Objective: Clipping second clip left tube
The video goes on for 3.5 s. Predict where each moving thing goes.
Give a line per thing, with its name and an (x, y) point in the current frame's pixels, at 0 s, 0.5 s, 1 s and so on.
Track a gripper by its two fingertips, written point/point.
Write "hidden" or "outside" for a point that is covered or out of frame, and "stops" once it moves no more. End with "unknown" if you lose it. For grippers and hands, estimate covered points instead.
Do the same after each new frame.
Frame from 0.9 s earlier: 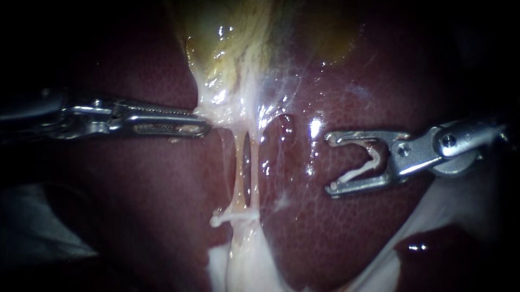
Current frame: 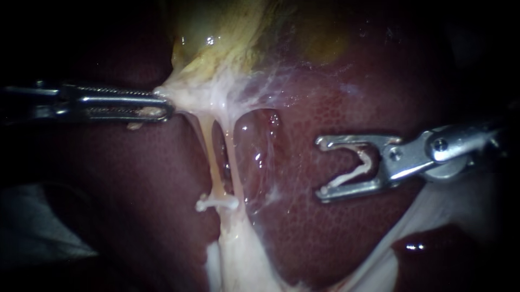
white surgical clip: (348, 165) (300, 184) (260, 199) (248, 197) (228, 200) (212, 221) (207, 225) (205, 224)
white surgical clip: (217, 204) (219, 205) (220, 206) (222, 206) (221, 206) (213, 221) (210, 224) (209, 223)
yellowish tissue tube: (213, 159) (215, 160) (216, 161) (217, 161) (216, 162) (213, 170) stops
left gripper: (167, 99)/(173, 109) (171, 102)/(176, 112) (173, 104)/(178, 114) (174, 105)/(179, 115) (174, 105)/(179, 116) stops
right gripper: (317, 142)/(318, 195) (271, 162)/(270, 212) (234, 178)/(229, 226) (227, 177)/(221, 223) (204, 181)/(202, 226) (185, 204)/(186, 249) (180, 214)/(182, 244) (177, 221)/(180, 233)

